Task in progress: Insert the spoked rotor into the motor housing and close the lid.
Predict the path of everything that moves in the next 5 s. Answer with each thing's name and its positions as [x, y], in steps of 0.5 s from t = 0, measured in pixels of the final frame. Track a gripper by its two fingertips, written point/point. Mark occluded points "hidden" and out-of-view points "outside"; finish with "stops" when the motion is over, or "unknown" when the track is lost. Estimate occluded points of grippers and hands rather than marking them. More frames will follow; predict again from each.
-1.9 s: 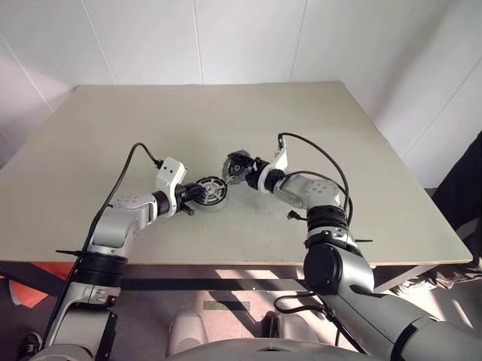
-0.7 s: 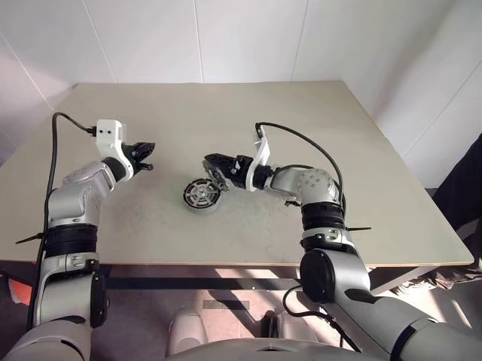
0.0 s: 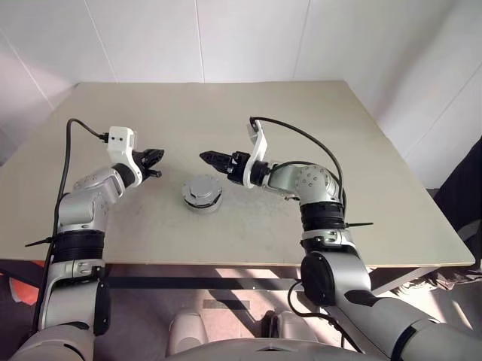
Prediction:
left gripper: [164, 150]/[160, 153] [168, 160]/[164, 161] [172, 169]/[167, 169] [173, 174]/[168, 173] [171, 173]/[165, 173] [166, 171]/[161, 171] [165, 171]/[160, 171] [166, 171]/[160, 171] [167, 173]/[162, 173] [168, 175]/[163, 175] [174, 177]/[169, 177]
right gripper: [199, 155]/[205, 156] [194, 168]/[205, 161] [190, 180]/[205, 166] [187, 190]/[204, 171] [186, 194]/[202, 175] [188, 196]/[201, 178] stops

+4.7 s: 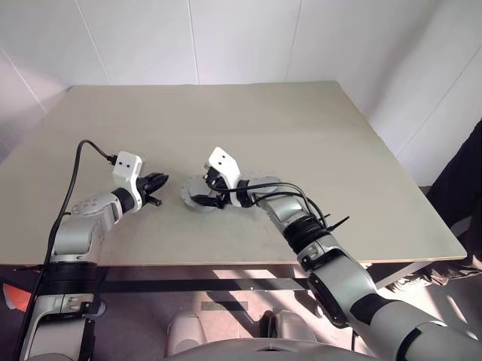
round silver motor housing: [200, 196] [201, 195] [203, 195] [203, 195] [203, 196] [203, 196] [201, 197] [196, 197] [190, 196] [186, 196] [185, 196]
round grey lid: [200, 193] [201, 192] [203, 191] [203, 192] [203, 193] [203, 193] [201, 194] [196, 194] [189, 193] [185, 193] [183, 193]
left gripper: [169, 175]/[163, 175] [178, 177]/[172, 177] [187, 180]/[182, 180] [195, 184]/[190, 184] [202, 185]/[197, 186] [204, 185]/[200, 187] [203, 184]/[199, 187] [198, 185]/[194, 188] [192, 186]/[188, 188] [184, 185]/[180, 188] [176, 184]/[174, 188]
right gripper: [190, 197]/[203, 178] [191, 197]/[202, 178] [191, 196]/[202, 178] [198, 197]/[209, 177] [205, 197]/[218, 176] [222, 182]/[233, 173] [213, 187]/[225, 194] [196, 188]/[214, 199] [189, 184]/[208, 198] [184, 180]/[204, 197] [184, 181]/[202, 195]

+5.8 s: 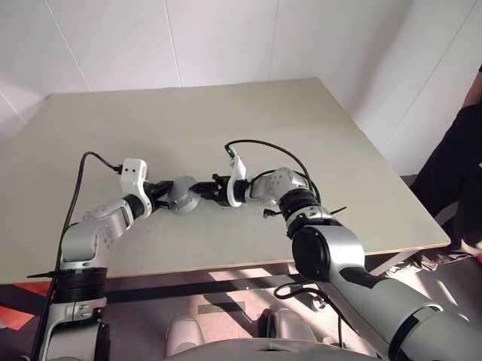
round silver motor housing: [182, 196] [186, 170] [188, 152] [179, 145] [167, 151] [167, 153] [167, 153] [149, 157] [127, 162] [90, 184] [81, 188]
round grey lid: [180, 192] [184, 166] [187, 148] [177, 141] [165, 147] [165, 150] [165, 149] [148, 153] [127, 159] [90, 180] [80, 183]
left gripper: [174, 182]/[172, 187] [163, 170]/[161, 176] [158, 155]/[156, 162] [162, 147]/[161, 162] [174, 140]/[172, 162] [170, 137]/[169, 160] [165, 138]/[164, 160] [145, 143]/[146, 164] [121, 149]/[123, 168] [83, 169]/[88, 187] [29, 163]/[36, 179]
right gripper: [189, 188]/[197, 194] [196, 162]/[203, 169] [199, 144]/[205, 152] [191, 136]/[198, 146] [180, 141]/[188, 151] [179, 143]/[187, 153] [179, 142]/[188, 153] [184, 135]/[195, 147] [190, 126]/[203, 141] [187, 131]/[202, 146] [184, 139]/[202, 150]

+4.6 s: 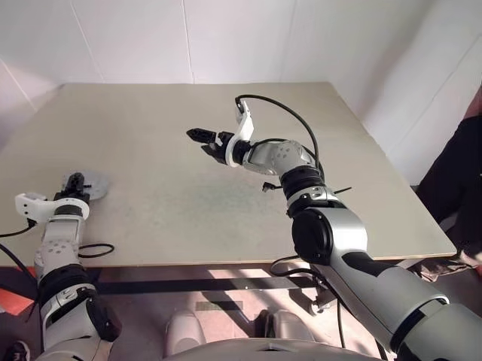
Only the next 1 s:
round silver motor housing: [87, 187] [80, 188] [77, 193]
round grey lid: [86, 183] [79, 183] [76, 189]
left gripper: [78, 173]/[84, 190] [17, 160]/[24, 177] [194, 171]/[170, 159]
right gripper: [186, 132]/[201, 147] [183, 141]/[202, 151] [247, 169]/[255, 147]

